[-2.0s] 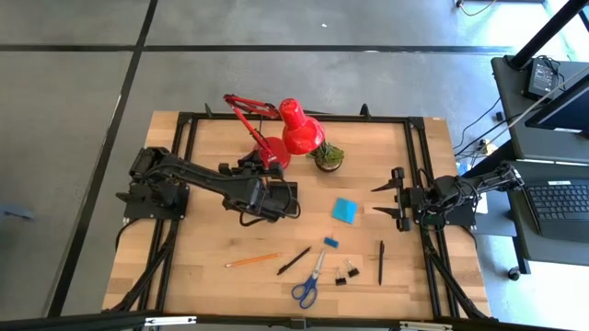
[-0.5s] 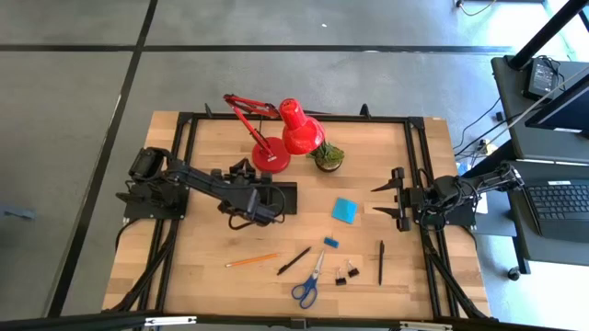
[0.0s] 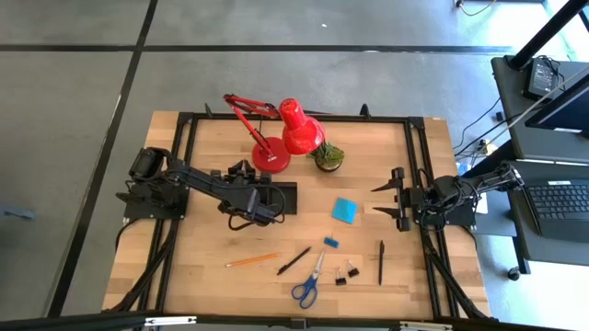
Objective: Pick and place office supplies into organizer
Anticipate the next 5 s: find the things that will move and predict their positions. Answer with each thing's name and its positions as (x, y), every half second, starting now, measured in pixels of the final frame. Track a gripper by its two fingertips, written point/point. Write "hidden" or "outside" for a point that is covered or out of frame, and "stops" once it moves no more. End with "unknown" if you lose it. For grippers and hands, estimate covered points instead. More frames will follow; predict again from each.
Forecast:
robot's left gripper: (246, 161)/(243, 161) (251, 157)/(245, 157) (245, 159)/(240, 161) (243, 193)/(244, 198) (250, 236)/(250, 241) (238, 253)/(242, 263) (230, 259)/(233, 267) (228, 259)/(230, 267) (226, 261)/(228, 269) (228, 259)/(230, 267) (230, 259)/(232, 265)

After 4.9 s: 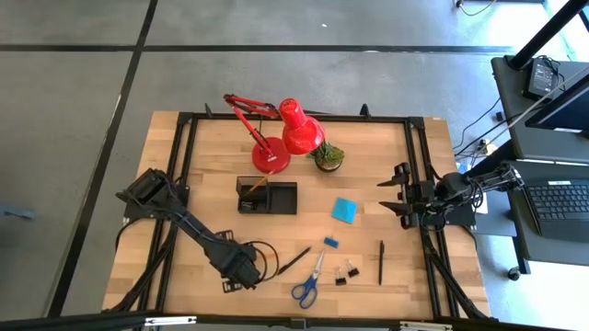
orange pencil: (253, 260) (253, 260) (253, 260) (253, 260) (253, 260) (253, 260) (254, 260) (253, 259) (255, 254) (262, 247) (273, 232)
robot's left gripper: (232, 259)/(233, 265) (228, 261)/(229, 267) (226, 262)/(227, 267) (224, 263)/(224, 269) (223, 264)/(224, 269) (227, 262)/(227, 264) (229, 262)/(229, 264) (229, 261)/(229, 262) (233, 259)/(233, 260) (241, 249)/(241, 250) (253, 227)/(253, 227)

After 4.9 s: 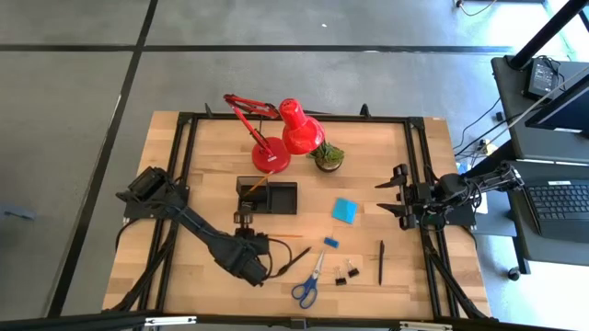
orange pencil: (273, 235) (273, 222) (275, 203) (271, 189) (263, 181) (255, 179) (253, 178) (254, 178) (254, 178) hidden hidden
robot's left gripper: (252, 233)/(252, 234) (253, 207)/(252, 208) (255, 184)/(254, 185) (251, 165)/(250, 165) (244, 150)/(244, 151) (242, 141)/(242, 141) (246, 142)/(245, 142) (248, 139)/(247, 139) (253, 144)/(252, 143) (257, 148)/(257, 148) (261, 153)/(260, 153)

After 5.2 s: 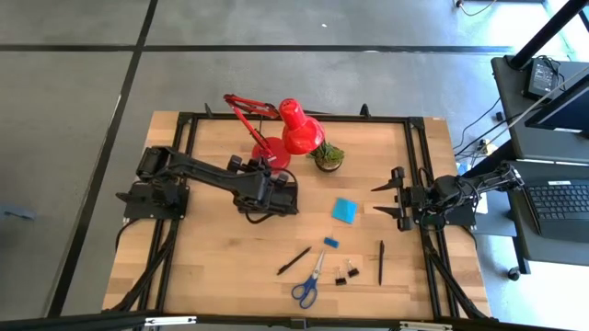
robot's left gripper: (262, 157)/(261, 157) (264, 157)/(262, 156) (265, 158)/(261, 156) (267, 160)/(262, 160) (264, 162)/(262, 165) (289, 224)/(289, 229) (290, 250)/(291, 259) (290, 257)/(293, 266) (281, 257)/(284, 266) (284, 261)/(288, 270) (281, 265)/(284, 273)

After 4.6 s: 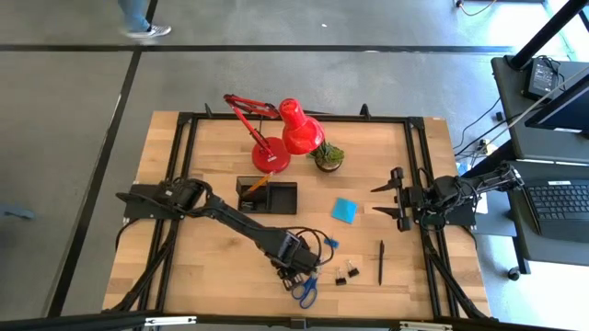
robot's left gripper: (282, 262)/(286, 270) (281, 265)/(284, 273) (279, 268)/(283, 275) (266, 263)/(268, 267) (269, 262)/(271, 268) (274, 258)/(278, 266) (276, 258)/(278, 264) (276, 258)/(277, 262) (276, 258)/(277, 260) (281, 241)/(282, 244) (266, 204)/(265, 207)

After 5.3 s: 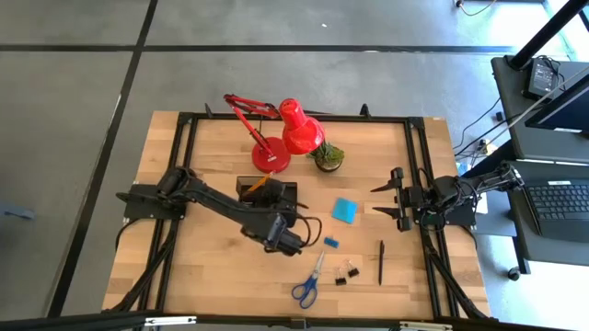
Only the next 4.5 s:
black pen: (290, 200) hidden hidden hidden hidden hidden hidden (241, 184) stops
robot's left gripper: (273, 190)/(272, 192) (271, 169)/(270, 172) (247, 155)/(245, 156) (245, 158)/(242, 158) (248, 161)/(245, 162) (247, 164)/(243, 166) (250, 162)/(246, 163) (263, 162)/(261, 166) (285, 186)/(285, 191) (310, 216)/(310, 221)

